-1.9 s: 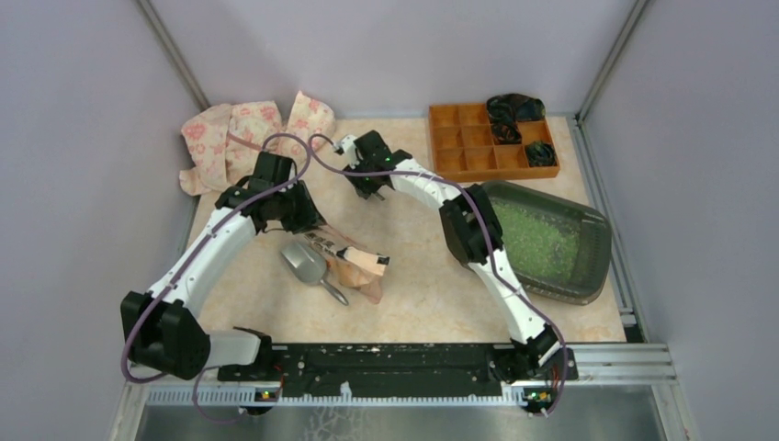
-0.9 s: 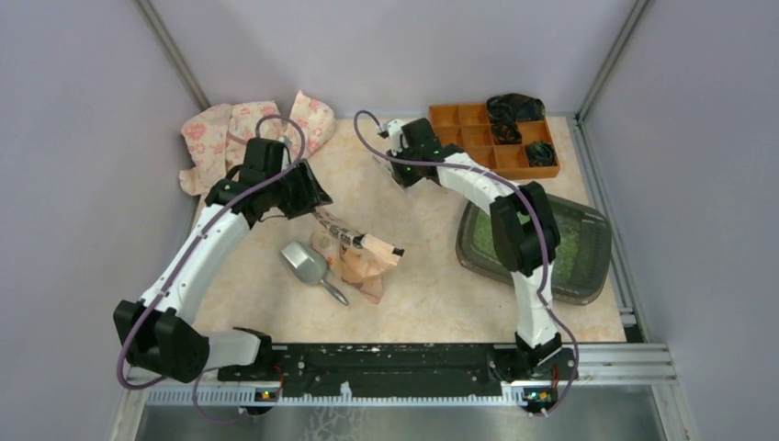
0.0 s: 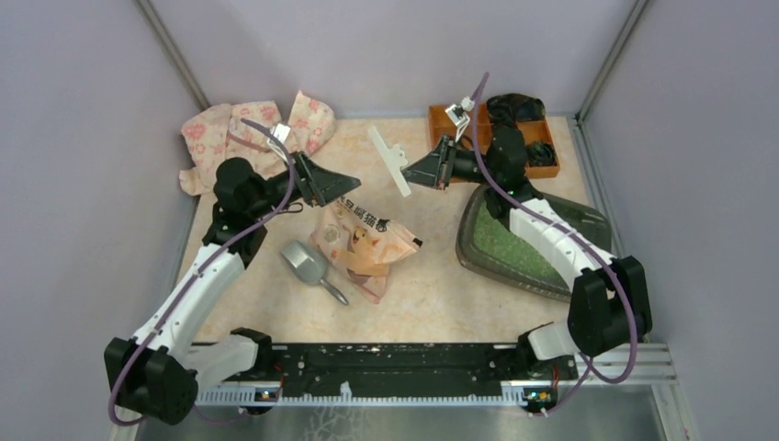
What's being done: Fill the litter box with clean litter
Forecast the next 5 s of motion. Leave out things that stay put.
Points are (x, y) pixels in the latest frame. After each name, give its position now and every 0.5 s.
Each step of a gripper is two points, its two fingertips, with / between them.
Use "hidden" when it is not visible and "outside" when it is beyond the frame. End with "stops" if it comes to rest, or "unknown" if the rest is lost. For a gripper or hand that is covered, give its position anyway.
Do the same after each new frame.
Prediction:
white bag clip: (391, 161) (374, 179) (368, 192) (371, 192) stops
robot's left gripper: (350, 179)/(359, 181) (354, 169)/(356, 176) (355, 169)/(356, 172) (356, 171)/(357, 172) (357, 171)/(357, 172) (357, 170)/(358, 170) (365, 161)/(366, 162) stops
robot's right gripper: (398, 173)/(398, 173) (383, 190)/(383, 190) (374, 203)/(374, 203) (375, 205)/(374, 202) (388, 197)/(387, 194) (385, 197)/(384, 194) (384, 198)/(389, 198) (399, 198)/(406, 193) (395, 189)/(396, 184) (389, 182)/(390, 179) (382, 186)/(383, 183)

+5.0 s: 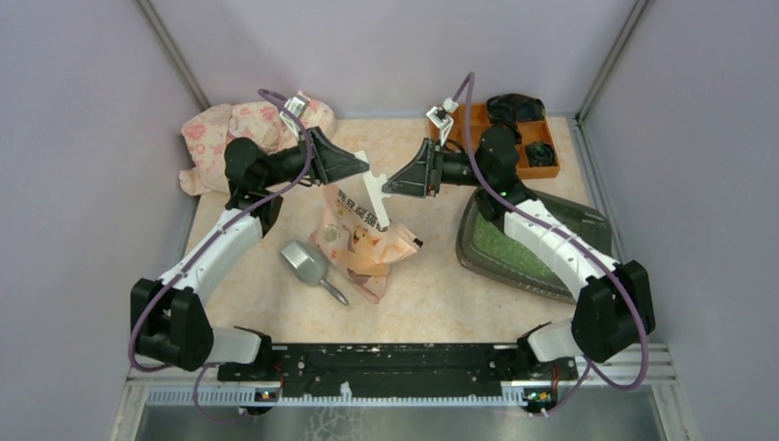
white bag clip: (375, 188) (375, 185) (375, 182) (375, 175) (363, 189) (361, 188) (359, 190) (357, 195) (364, 195) stops
robot's left gripper: (368, 164)/(368, 164) (369, 163)/(368, 166) (353, 148)/(354, 152) (350, 160)/(351, 162) (356, 162)/(357, 163) (357, 163)/(358, 163) (357, 164)/(358, 164) (353, 157)/(358, 158) (312, 137)/(323, 137) (290, 153)/(303, 147) (291, 155)/(303, 150)
robot's right gripper: (382, 186)/(383, 183) (382, 185)/(383, 183) (384, 178)/(386, 177) (384, 171)/(385, 170) (370, 183)/(371, 183) (367, 182)/(369, 182) (363, 185)/(364, 184) (362, 188)/(362, 188) (372, 159)/(373, 159) (376, 189)/(377, 188) (369, 192)/(370, 191)

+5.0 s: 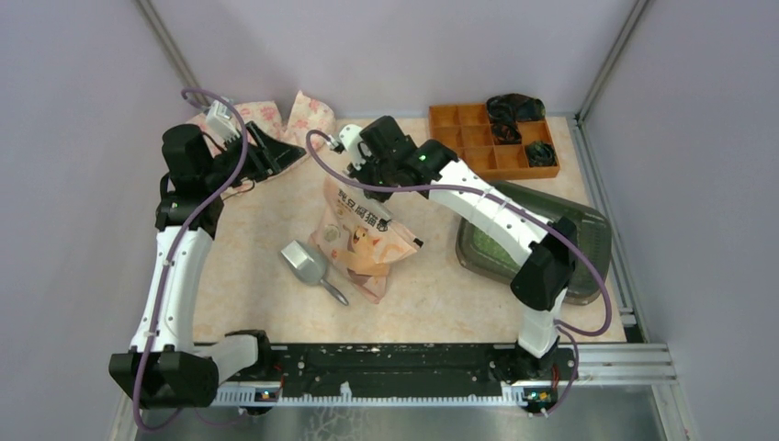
white bag clip: (365, 197) (358, 199) (358, 202) (369, 211) (366, 215) stops
robot's right gripper: (369, 192)/(370, 191) (362, 191)/(363, 190) (361, 197)/(362, 196) (368, 206)/(369, 205) (369, 214)/(370, 213) (371, 219)/(372, 218) (371, 219)/(372, 218) (371, 221)/(371, 220) (365, 225)/(373, 216) (357, 234)/(373, 216) (364, 239)/(382, 223)

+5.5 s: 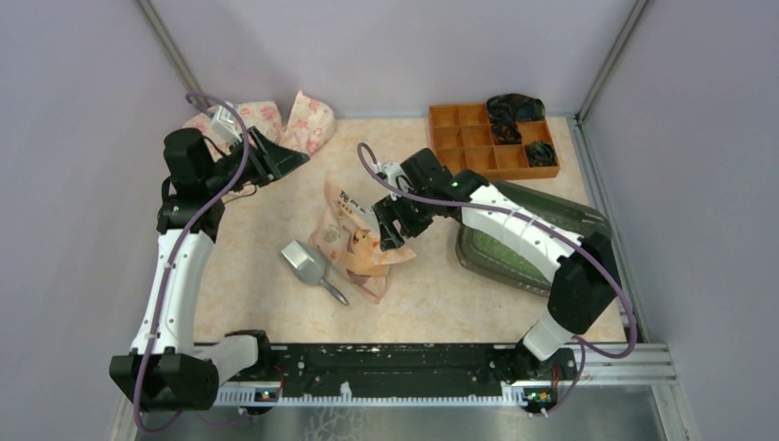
peach printed litter bag: (358, 244) (356, 244) (357, 238) (360, 228) (373, 211) (387, 194) (386, 205) (385, 216) (397, 214) stops
white bag clip: (366, 217) (367, 217) (366, 208) (364, 196) (377, 179) (392, 162) (391, 175) (391, 188) (417, 190) (427, 191) (427, 191)
robot's left gripper: (297, 161)/(307, 156) (297, 161)/(307, 156) (297, 161)/(307, 156) (295, 164)/(306, 158) (292, 184)/(304, 175) (295, 186)/(306, 176) (301, 187)/(310, 176) stops
robot's right gripper: (383, 246)/(401, 233) (391, 257)/(402, 249) (386, 244)/(386, 244) (391, 219)/(392, 219) (420, 194)/(420, 194) (415, 188)/(415, 188) (405, 198)/(405, 198) (399, 208)/(409, 209) (504, 179)/(525, 186) (500, 225)/(509, 227) (485, 226)/(493, 228)

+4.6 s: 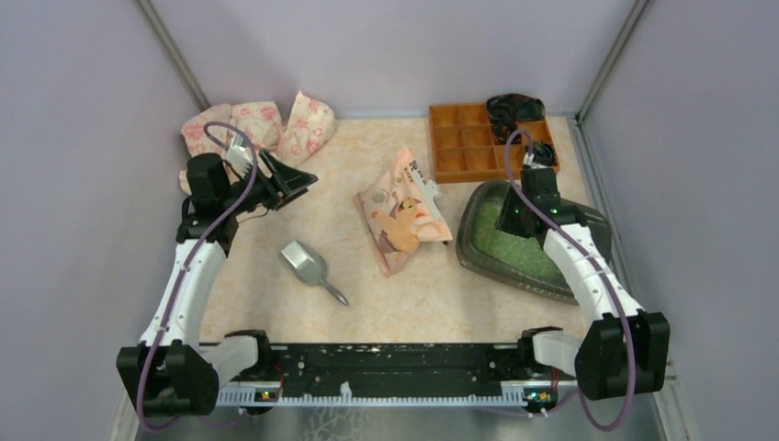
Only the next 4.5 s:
grey metal scoop: (310, 269) (310, 269) (310, 269) (310, 269) (310, 269) (308, 270) (309, 272) (326, 258) (345, 241) (355, 231)
robot's left gripper: (306, 188)/(315, 177) (304, 192)/(314, 181) (285, 247)/(300, 231) (278, 268)/(294, 247) (265, 257)/(287, 232) (261, 256)/(284, 232) (260, 256)/(284, 232) (263, 251)/(286, 228) (272, 226)/(295, 207) (248, 166)/(277, 153)
robot's right gripper: (498, 224)/(508, 227) (483, 227)/(491, 228) (502, 223)/(514, 225) (402, 210)/(413, 205) (330, 246)/(339, 240) (317, 265)/(325, 259) (319, 264)/(322, 262) (335, 253)/(335, 253) (361, 228)/(373, 223) (408, 191)/(435, 183)

